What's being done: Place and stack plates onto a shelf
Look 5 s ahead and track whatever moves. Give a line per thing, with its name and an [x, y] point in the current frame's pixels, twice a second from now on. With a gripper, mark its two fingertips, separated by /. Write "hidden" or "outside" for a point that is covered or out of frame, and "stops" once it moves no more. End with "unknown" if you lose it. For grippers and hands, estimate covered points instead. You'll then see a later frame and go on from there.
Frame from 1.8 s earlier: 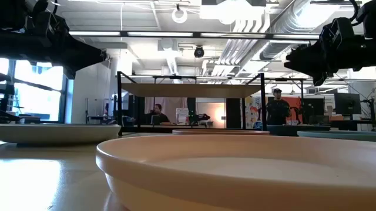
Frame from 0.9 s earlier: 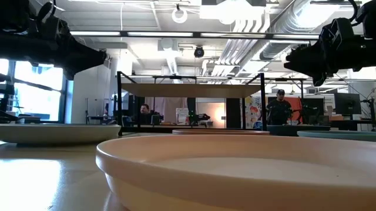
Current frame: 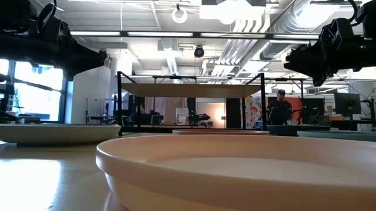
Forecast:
robot's left gripper: [105, 64]/[104, 59] [105, 63]/[104, 59] [105, 60]/[105, 54] [104, 48]/[104, 40] [103, 49]/[104, 42] [92, 31]/[93, 22] outside outside [111, 12]/[115, 8] [110, 23]/[114, 19] [109, 28]/[113, 24]
robot's right gripper: [286, 60]/[285, 65] [286, 60]/[285, 65] [286, 60]/[285, 65] [286, 60]/[285, 65] [285, 60]/[284, 65] [292, 24]/[291, 30] [292, 24]/[293, 27] [294, 41]/[294, 42] [300, 69]/[299, 69] [299, 82]/[297, 82] [301, 94]/[298, 93]

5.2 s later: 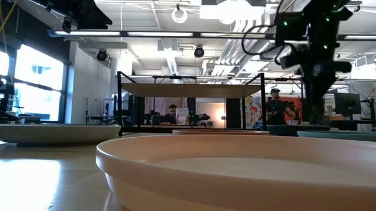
robot's right gripper: [314, 106]/[310, 105] [302, 105]/[299, 104] [302, 115]/[299, 115] [301, 128]/[298, 127] [298, 131]/[296, 129] [300, 131]/[298, 130] [301, 130]/[301, 130] [307, 120]/[307, 120] [299, 107]/[299, 107] [311, 108]/[311, 108] [307, 111]/[304, 111]

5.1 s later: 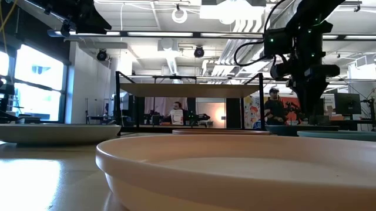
robot's right gripper: [308, 113]/[305, 113] [306, 123]/[303, 122] [303, 127]/[300, 125] [316, 124]/[313, 122] [320, 107]/[318, 106] [307, 100]/[312, 99] [293, 89]/[302, 90] [265, 99]/[273, 101] [259, 85]/[266, 87] [266, 75]/[270, 73] [262, 102]/[265, 101]

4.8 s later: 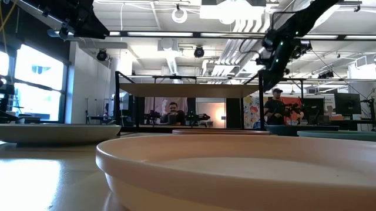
robot's right gripper: [263, 92]/[266, 91] [264, 102]/[267, 101] [255, 79]/[258, 78] [265, 90]/[267, 90] [272, 102]/[271, 103] [288, 116]/[285, 117] [288, 116]/[285, 117] [285, 108]/[284, 109] [287, 110]/[286, 113] [279, 104]/[278, 105] [253, 76]/[256, 77]

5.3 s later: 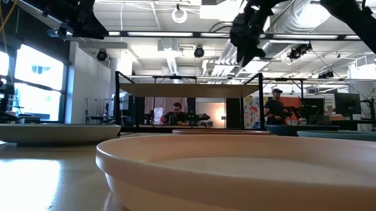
dark teal plate: [302, 132] [302, 132] [302, 132] [302, 132] [302, 132] [302, 132] [302, 132] [302, 132] [302, 132] [307, 129] [315, 126]
robot's right gripper: [238, 62]/[242, 66] [219, 41]/[224, 47] [213, 29]/[217, 36] [252, 50]/[255, 55] [293, 83]/[297, 83] [296, 113]/[301, 111] [294, 123]/[298, 119] [308, 133]/[310, 128] [308, 134]/[309, 130] [311, 134]/[311, 134] [311, 129]/[311, 129]

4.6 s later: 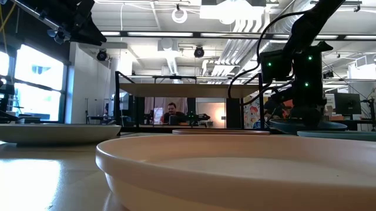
dark teal plate: [308, 128] [317, 126] [317, 119] [318, 104] [308, 83] [290, 61] [260, 42] [225, 48] [219, 69] [220, 76] [219, 77]
robot's right gripper: [311, 134]/[311, 134] [308, 128]/[308, 128] [305, 116]/[305, 116] [308, 100]/[308, 100] [312, 81]/[312, 81] [285, 58]/[285, 58] [251, 37]/[251, 37] [226, 41]/[226, 41] [224, 66]/[224, 66] [226, 73]/[226, 73] [226, 74]/[226, 74]

